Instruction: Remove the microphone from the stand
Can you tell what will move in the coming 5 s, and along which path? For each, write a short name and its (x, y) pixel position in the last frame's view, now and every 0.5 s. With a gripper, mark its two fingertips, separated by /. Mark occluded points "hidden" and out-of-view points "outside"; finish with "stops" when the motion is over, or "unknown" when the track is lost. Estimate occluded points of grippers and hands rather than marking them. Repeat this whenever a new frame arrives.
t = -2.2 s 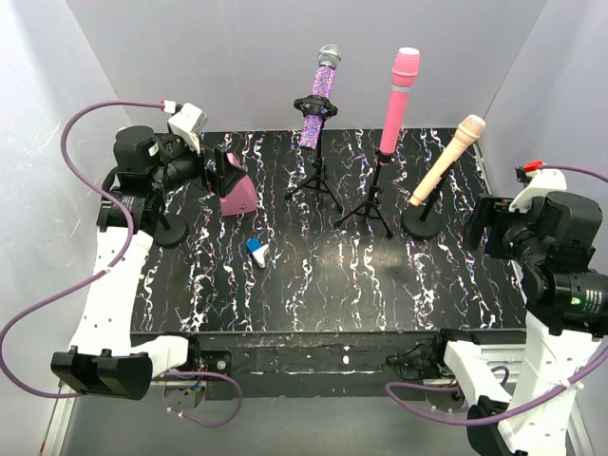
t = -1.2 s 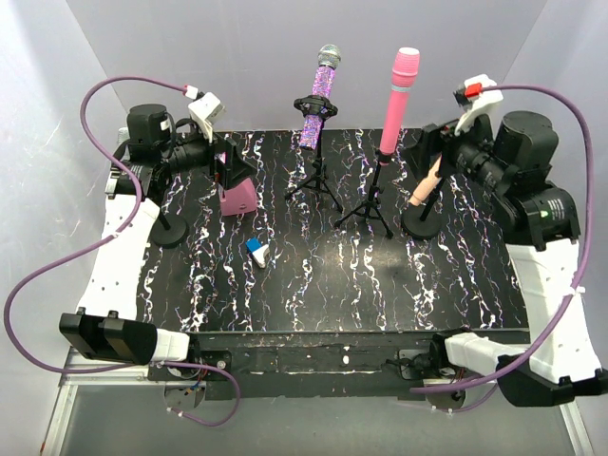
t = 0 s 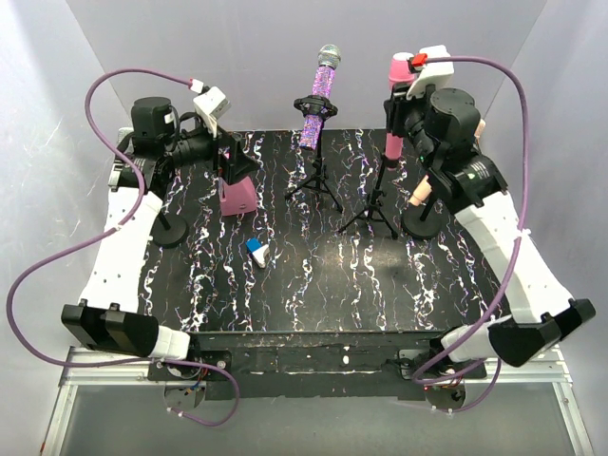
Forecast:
pink microphone: (398, 105) (382, 132) (383, 134) (398, 146) (417, 181) (441, 288) (437, 259) (426, 168) (426, 124) (419, 109) (408, 117)
black tripod microphone stand: (374, 203) (376, 235) (378, 235) stops
robot's left gripper: (239, 142)/(261, 165) (298, 141)/(310, 175) (345, 174)/(352, 211) (359, 177)/(367, 212) (355, 173)/(364, 215) (341, 171)/(350, 216) (338, 174)/(352, 217) (389, 123)/(405, 163) (414, 138)/(426, 173) (418, 140)/(428, 164) (412, 151)/(417, 163)
robot's right gripper: (389, 101)/(402, 99) (361, 149)/(371, 139) (368, 124)/(379, 115) (382, 123)/(395, 114) (403, 189)/(413, 175) (422, 297)/(428, 285) (422, 280)/(429, 269) (417, 134)/(431, 126) (412, 93)/(425, 89) (404, 105)/(416, 100) (392, 130)/(418, 115)

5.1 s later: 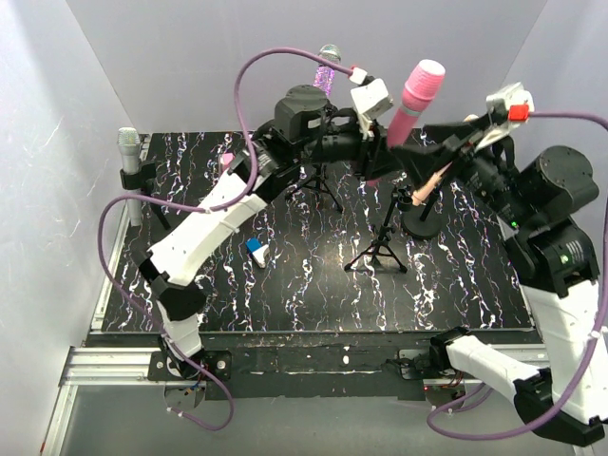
pink microphone: (406, 119) (251, 173) (234, 258) (224, 311) stops
black tripod microphone stand: (382, 237) (382, 237) (382, 237) (382, 237) (382, 237) (382, 237) (382, 237) (382, 236) (381, 234) (350, 230) (317, 250)
robot's left gripper: (402, 149)/(408, 160) (244, 181)/(251, 194) (200, 282)/(201, 294) (203, 307)/(199, 318) (201, 304)/(196, 324) (213, 291)/(202, 323) (316, 209)/(314, 246) (379, 207)/(391, 232) (397, 207)/(398, 210) (368, 202)/(370, 205) (332, 222)/(334, 224)
robot's right gripper: (393, 145)/(422, 126) (408, 217)/(438, 192) (393, 215)/(420, 191) (393, 218)/(418, 192) (398, 220)/(424, 196) (394, 223)/(421, 202) (415, 152)/(450, 128) (443, 175)/(484, 156) (443, 201)/(481, 189) (397, 221)/(419, 214) (357, 252)/(366, 247)

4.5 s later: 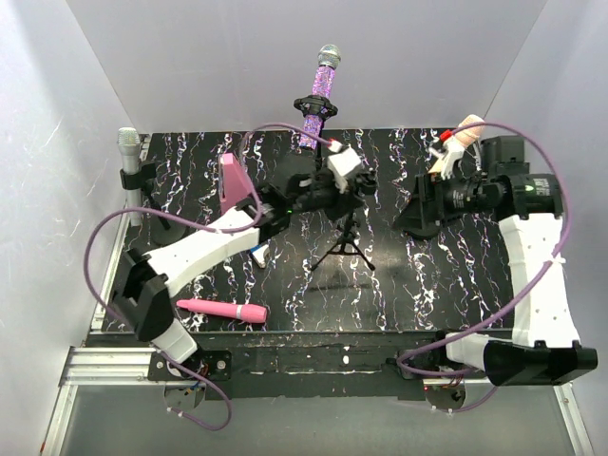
black tripod microphone stand: (348, 230) (316, 252) (306, 255) (301, 256) (299, 256) (296, 256) (293, 256) (291, 258) (290, 264) stops
robot's left gripper: (363, 200)/(365, 203) (332, 222)/(333, 224) (317, 221)/(319, 224) (306, 218)/(308, 220) (304, 219)/(307, 221) (303, 221)/(306, 223) (297, 220)/(300, 222) (297, 223)/(300, 225) (296, 233)/(298, 236) (292, 235)/(297, 241) (294, 240)/(296, 243)
robot's right gripper: (393, 225)/(413, 219) (355, 253)/(364, 248) (332, 246)/(337, 249) (311, 243)/(316, 249) (304, 241)/(308, 247) (302, 243)/(303, 246) (298, 243)/(299, 245) (294, 242)/(294, 242) (307, 260)/(307, 242) (299, 263)/(301, 248) (297, 264)/(298, 252)

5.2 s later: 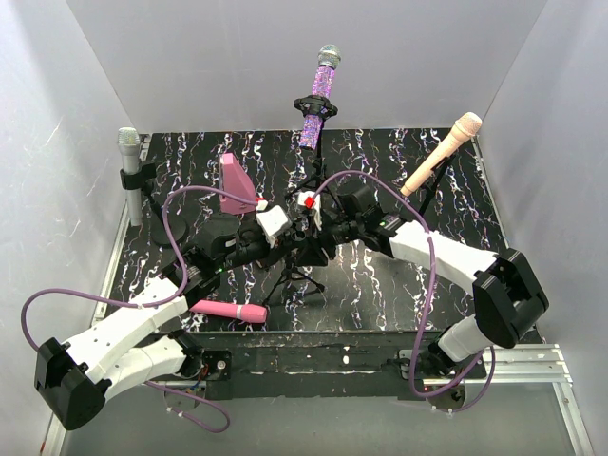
robot's left gripper: (294, 240)/(296, 243) (293, 239)/(295, 242) (292, 238)/(294, 241) (291, 238)/(294, 241) (290, 237)/(292, 240) (286, 230)/(288, 232) (293, 235)/(295, 237) (287, 239)/(289, 242) (280, 236)/(282, 239) stops
robot's right gripper: (295, 263)/(297, 253) (293, 257)/(294, 252) (293, 259)/(293, 250) (292, 260)/(293, 252) (294, 256)/(294, 255) (291, 249)/(291, 245) (317, 259)/(322, 227) (313, 262)/(323, 243) (299, 252)/(306, 242) (290, 255)/(296, 247) (284, 253)/(290, 247)

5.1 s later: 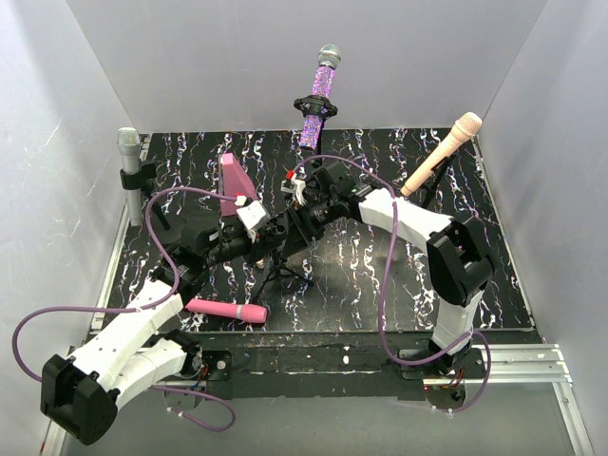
small blue and white block: (257, 252) (257, 252) (257, 252) (257, 252) (257, 252) (257, 252) (257, 252) hidden (253, 270) stops
robot's left gripper: (281, 238)/(283, 242) (281, 239)/(283, 242) (281, 240)/(283, 243) (282, 241)/(284, 244) (282, 241)/(284, 244) (282, 240)/(284, 244) (283, 240)/(285, 243) (286, 234)/(289, 239) (285, 233)/(288, 236) (291, 239)/(293, 243) (291, 245)/(293, 249)
robot's right gripper: (283, 254)/(290, 248) (282, 260)/(289, 251) (295, 258)/(300, 246) (284, 256)/(286, 245) (283, 255)/(284, 246) (285, 259)/(285, 251) (286, 258)/(286, 253) (286, 244)/(286, 238) (286, 242)/(286, 238) (314, 267)/(309, 250) (306, 257)/(308, 235)

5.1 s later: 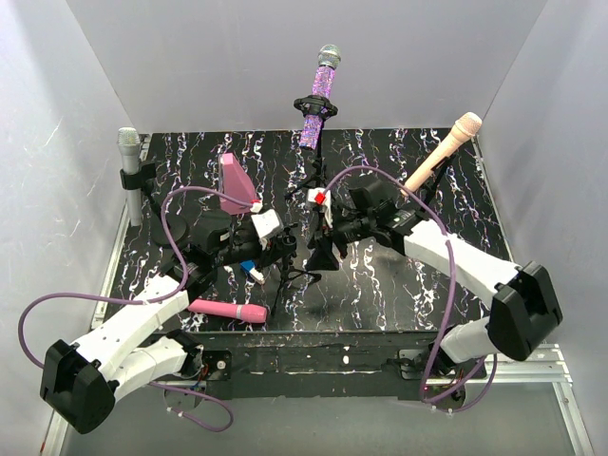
robot's left gripper: (292, 246)/(293, 249) (292, 247)/(293, 251) (292, 247)/(294, 251) (292, 248)/(294, 252) (292, 247)/(294, 251) (286, 238)/(297, 267) (259, 244)/(275, 280) (279, 246)/(291, 270) (275, 238)/(289, 271) (240, 244)/(259, 280) (226, 247)/(249, 279)
robot's right gripper: (305, 267)/(307, 248) (297, 264)/(301, 252) (298, 260)/(303, 251) (295, 257)/(299, 247) (297, 259)/(304, 250) (318, 260)/(325, 246) (326, 266)/(332, 252) (332, 250)/(339, 232) (331, 261)/(336, 243) (296, 249)/(301, 226) (284, 260)/(288, 246)

